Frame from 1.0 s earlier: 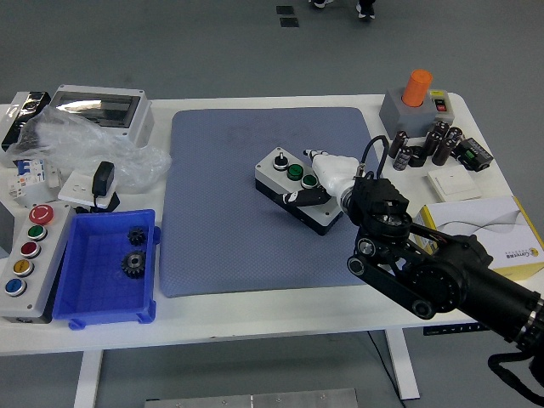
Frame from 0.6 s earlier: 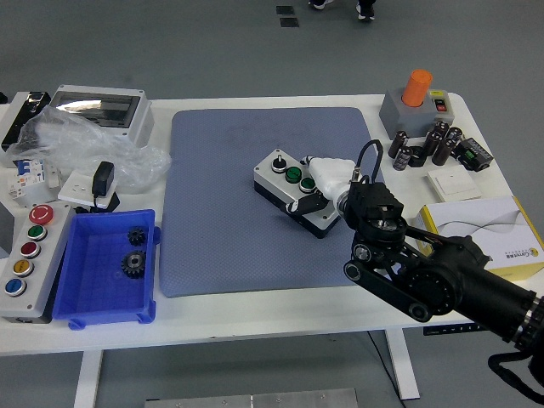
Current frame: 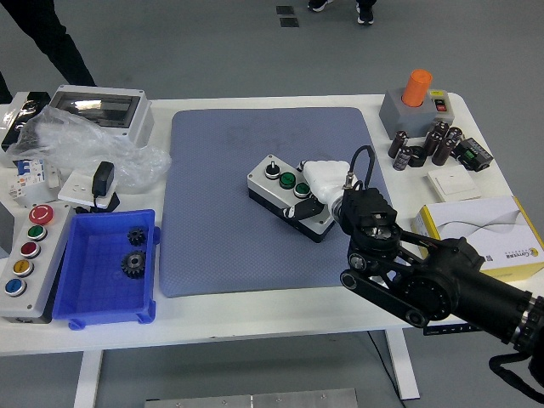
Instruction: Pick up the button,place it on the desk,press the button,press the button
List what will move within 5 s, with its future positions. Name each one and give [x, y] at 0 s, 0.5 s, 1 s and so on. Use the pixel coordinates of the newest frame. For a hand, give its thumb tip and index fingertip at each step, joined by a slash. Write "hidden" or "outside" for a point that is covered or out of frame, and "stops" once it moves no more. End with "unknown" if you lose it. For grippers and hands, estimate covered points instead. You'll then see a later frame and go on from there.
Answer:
grey four-button control box: [292, 198] [287, 187] [278, 186] [265, 194] [264, 202] [276, 205] [282, 205] stops
white device with glossy black panel: [21, 124] [21, 124] [21, 124] [16, 121] [4, 110] hidden hidden hidden hidden hidden hidden
white and black robot hand: [284, 212]/[298, 167] [280, 201]/[295, 156] [274, 203]/[281, 156] [266, 213]/[261, 164] [267, 221]/[256, 173] [278, 223]/[267, 177] [282, 223]/[274, 178] [283, 223]/[275, 178] [284, 223]/[276, 178] [286, 223]/[279, 177] [289, 221]/[279, 172]
human hand on the left: outside outside outside [32, 95]/[17, 90] [8, 80]/[1, 78] outside outside outside outside outside outside

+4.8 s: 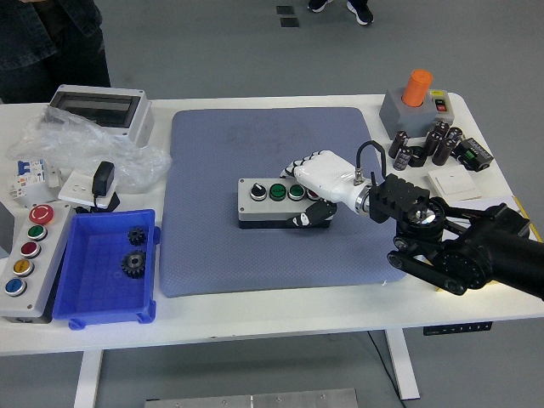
white device with glossy black panel: hidden hidden hidden [2, 125] [4, 131] [8, 134] stops
white and black robot hand: [287, 222]/[281, 175] [292, 221]/[276, 167] [301, 210]/[285, 148] [314, 198]/[312, 132] [322, 208]/[317, 159] [328, 200]/[313, 177] [332, 199]/[315, 183] [332, 206]/[316, 189] [339, 174]/[323, 157] [346, 146]/[346, 116] [394, 111]/[395, 77]
human hand on the left: outside outside outside [18, 109]/[7, 104] [9, 109]/[1, 105] [3, 106]/[0, 103] outside outside outside outside outside
human hand on the right: outside outside [104, 11]/[110, 19] [116, 20]/[120, 27] [122, 27]/[126, 32] [123, 26]/[126, 31] outside [93, 15]/[99, 20] outside outside outside

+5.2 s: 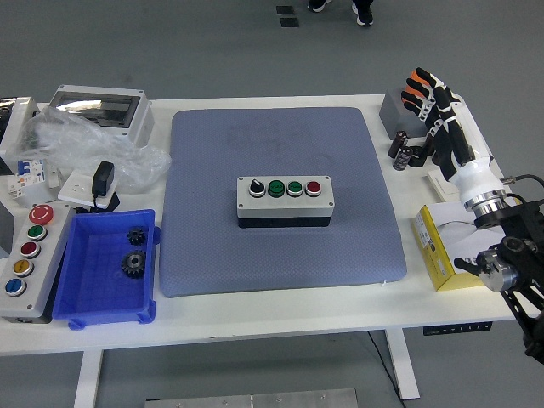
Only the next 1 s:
white and black robot hand: [439, 88]/[417, 70] [473, 71]/[423, 69] [454, 85]/[405, 87]

